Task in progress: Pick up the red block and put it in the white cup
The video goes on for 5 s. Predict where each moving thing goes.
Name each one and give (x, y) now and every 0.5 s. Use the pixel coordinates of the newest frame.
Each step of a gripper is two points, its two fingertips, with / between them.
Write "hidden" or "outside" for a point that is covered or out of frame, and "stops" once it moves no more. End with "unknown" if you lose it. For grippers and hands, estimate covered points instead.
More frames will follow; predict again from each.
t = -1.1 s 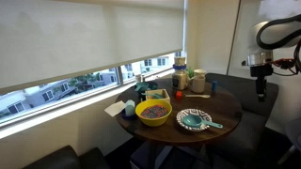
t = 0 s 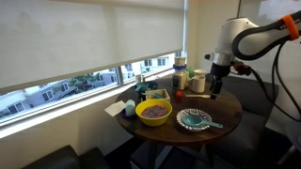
red block: (179, 95) (179, 95) (179, 95) (179, 95) (179, 95) (179, 95) (179, 95) (179, 95) (178, 90) (181, 79) (190, 77)
gripper: (212, 91)/(212, 99) (203, 89)/(205, 95) (191, 86)/(191, 93) (182, 87)/(180, 94) (183, 87)/(180, 93) (181, 90)/(178, 95) (179, 91)/(177, 97) (180, 93)/(178, 98) (178, 90)/(176, 94) (182, 73)/(180, 78) (199, 61)/(195, 64)

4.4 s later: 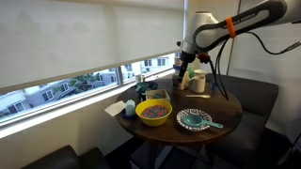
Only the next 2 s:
red block: (180, 80) (188, 77) (196, 75) (203, 74) (200, 76)
gripper: (180, 77)/(179, 81) (195, 61)/(191, 64) (208, 68)/(203, 71) (205, 73)/(200, 75) (203, 73)/(197, 75)

